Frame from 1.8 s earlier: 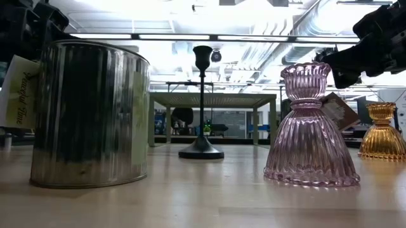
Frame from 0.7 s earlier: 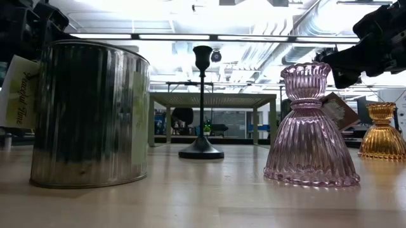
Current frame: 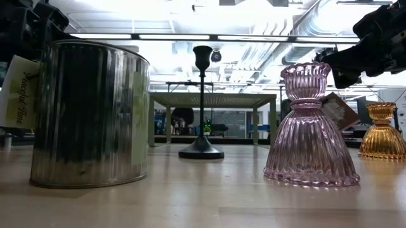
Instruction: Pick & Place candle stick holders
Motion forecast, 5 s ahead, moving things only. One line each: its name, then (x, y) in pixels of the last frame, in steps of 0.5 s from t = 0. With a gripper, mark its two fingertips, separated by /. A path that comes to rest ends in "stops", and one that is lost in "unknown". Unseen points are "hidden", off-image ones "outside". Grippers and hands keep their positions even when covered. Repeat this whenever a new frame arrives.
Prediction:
robot's left gripper: (108, 62)/(96, 51) (108, 62)/(96, 51) (108, 62)/(96, 51) (109, 64)/(100, 51) (106, 62)/(111, 55) (86, 73)/(99, 75) (85, 79)/(100, 78) (91, 86)/(106, 87) (100, 93)/(114, 93) (107, 92)/(115, 91) (110, 92)/(112, 92)

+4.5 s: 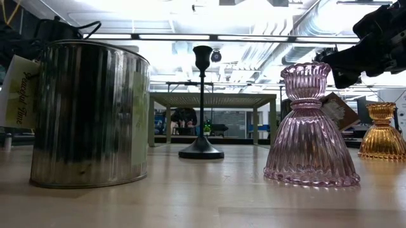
tall black candlestick holder: hidden hidden hidden hidden (147, 54) (171, 54) (180, 60) (181, 65) stops
robot's left gripper: (107, 92)/(115, 91) (110, 92)/(112, 92) (112, 88)/(113, 88) (137, 60)/(138, 59) (155, 42)/(155, 42) (180, 45)/(181, 45) (188, 54)/(188, 53) (188, 58)/(188, 58) stops

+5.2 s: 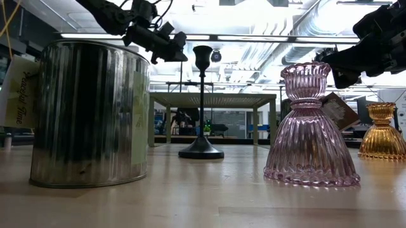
robot's left gripper: (188, 60)/(188, 60) (188, 60)/(188, 60) (187, 61)/(188, 61) (187, 61)/(188, 61) (188, 61)/(188, 61) (187, 63)/(189, 62) (186, 64)/(190, 62) (181, 63)/(186, 62) (171, 58)/(175, 58) (163, 62)/(163, 58) (159, 56)/(156, 50)

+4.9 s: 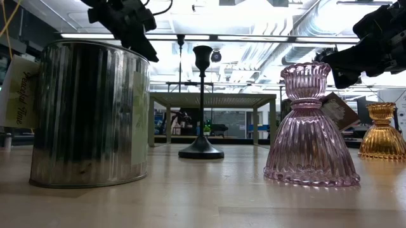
shorter black candlestick holder: (202, 103) (202, 103) (202, 103) (202, 103) (202, 103) (202, 103) (202, 103) (202, 103) (202, 103) (202, 103) (210, 94)
robot's left gripper: (159, 60)/(156, 54) (161, 56)/(155, 50) (159, 70)/(141, 61) (179, 82)/(157, 75) (203, 95)/(189, 88) (209, 92)/(195, 85) (212, 92)/(204, 87) (218, 95)/(214, 89) (213, 99)/(209, 95) (212, 96)/(210, 94) (213, 96)/(213, 95)

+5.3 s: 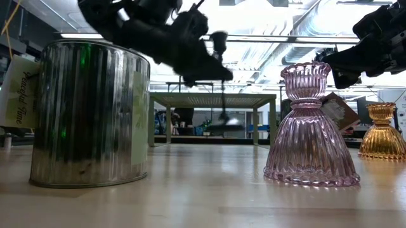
shorter black candlestick holder: (223, 82) (232, 42) (219, 34) (216, 44) (213, 55) (212, 61) (214, 59) (217, 58) (208, 67) stops
robot's left gripper: (232, 74)/(232, 74) (238, 41)/(239, 40) (222, 36)/(222, 35) (213, 59)/(213, 59) (214, 68)/(214, 68) (208, 70)/(208, 70) (206, 70)/(206, 70) (217, 63)/(217, 63) (208, 74)/(209, 74) stops

